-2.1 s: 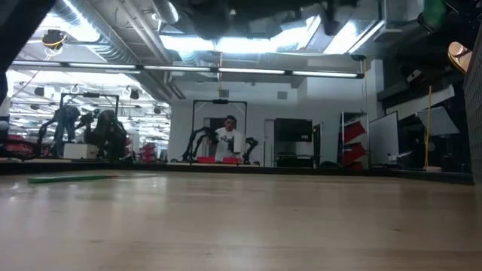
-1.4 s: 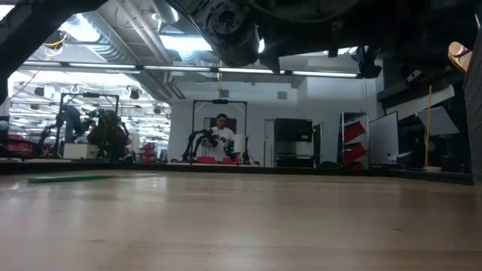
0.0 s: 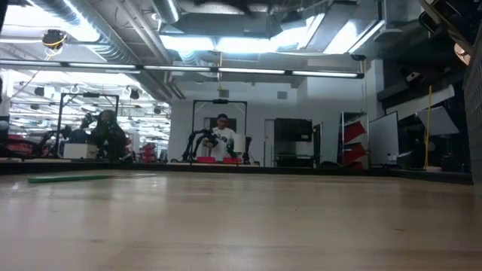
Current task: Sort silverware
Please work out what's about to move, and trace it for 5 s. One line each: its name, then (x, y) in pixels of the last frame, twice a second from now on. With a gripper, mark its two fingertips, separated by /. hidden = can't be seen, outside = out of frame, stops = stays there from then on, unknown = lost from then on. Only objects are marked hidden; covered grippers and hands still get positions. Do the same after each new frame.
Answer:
green-handled knife: (93, 178) (93, 178) (93, 178) (93, 178) (93, 178) (93, 178) (94, 178) (95, 178) (97, 178) (133, 175) (192, 165)
robot's left gripper: (261, 18)/(270, 8) (137, 81)/(144, 85) (95, 151)/(96, 157) (101, 172)/(104, 178) (99, 177)/(106, 182) (100, 180)/(108, 183) (104, 182)/(108, 183) (107, 182)/(110, 183) (106, 183)/(108, 184) (127, 179)/(128, 179) (194, 169)/(196, 167)
robot's right gripper: (404, 55)/(399, 59) (404, 55)/(399, 59) (427, 36)/(422, 40) (423, 54)/(418, 58) stops

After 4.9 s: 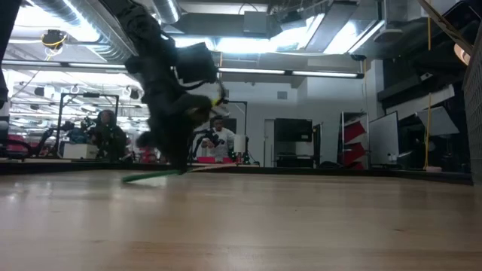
green-handled knife: (179, 172) (242, 139) (283, 44) hidden (473, 12) hidden hidden hidden hidden hidden hidden
robot's left gripper: (180, 173)/(181, 172) (244, 138)/(245, 136) (290, 46)/(291, 43) outside outside outside outside outside outside outside (137, 31)/(131, 24)
robot's right gripper: (424, 57)/(419, 61) (425, 57)/(421, 60) (425, 57)/(421, 60) (425, 56)/(420, 60) (425, 57)/(420, 60) (425, 57)/(420, 60) (425, 57)/(420, 60) (425, 57)/(421, 60) (426, 57)/(421, 61) (418, 60)/(414, 63) (413, 64)/(409, 67)

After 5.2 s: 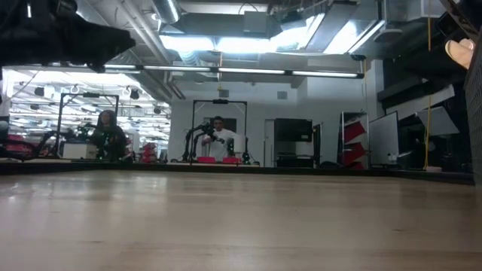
robot's left gripper: (136, 42)/(131, 36) (132, 47)/(129, 43) (134, 78)/(134, 75) stops
robot's right gripper: (412, 63)/(409, 66) (409, 43)/(406, 47) (410, 51)/(407, 54) (420, 30)/(415, 34) outside outside/(432, 4) (419, 53)/(413, 56) (418, 57)/(412, 60) (417, 54)/(412, 56) stops

